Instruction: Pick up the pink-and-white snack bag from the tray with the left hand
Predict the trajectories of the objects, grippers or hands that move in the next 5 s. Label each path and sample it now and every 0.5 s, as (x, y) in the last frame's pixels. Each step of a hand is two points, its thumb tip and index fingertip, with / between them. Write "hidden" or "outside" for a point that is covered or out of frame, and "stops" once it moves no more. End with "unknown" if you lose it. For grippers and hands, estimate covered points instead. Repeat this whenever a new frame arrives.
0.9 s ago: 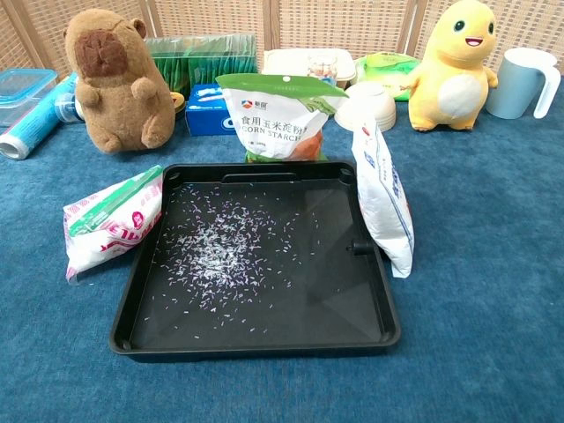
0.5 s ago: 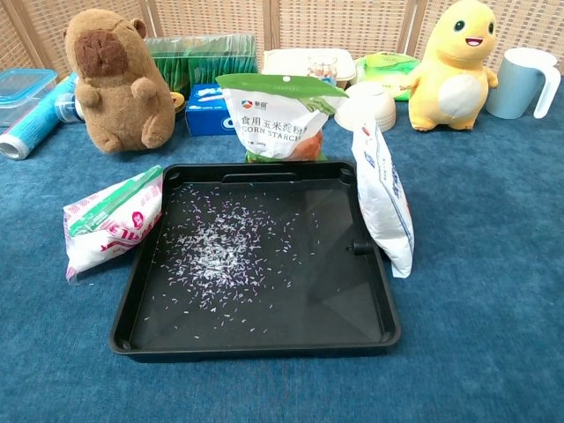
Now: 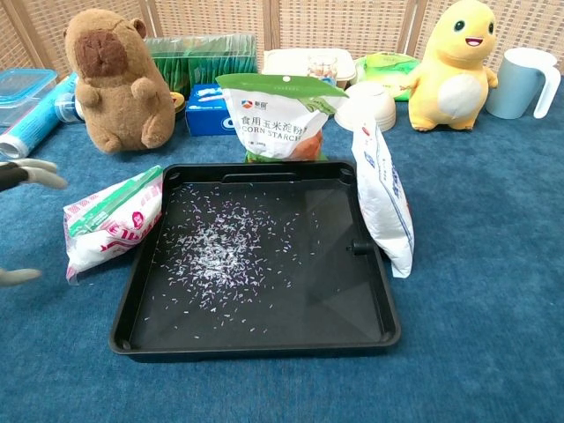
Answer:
pink-and-white snack bag: (114, 220) (115, 219) (115, 215) (107, 199) (108, 171) (111, 177) (81, 211) (100, 169) (108, 179) (105, 168) (114, 174)
five-fingered robot hand: (41, 273)/(67, 184) (89, 270)/(108, 186) (91, 258)/(91, 201) (80, 232)/(68, 194) (78, 197)/(67, 160) (70, 184)/(68, 145) (32, 190)/(47, 161) (58, 141)/(73, 118) (68, 152)/(81, 128) (70, 141)/(86, 120) (73, 147)/(85, 123)

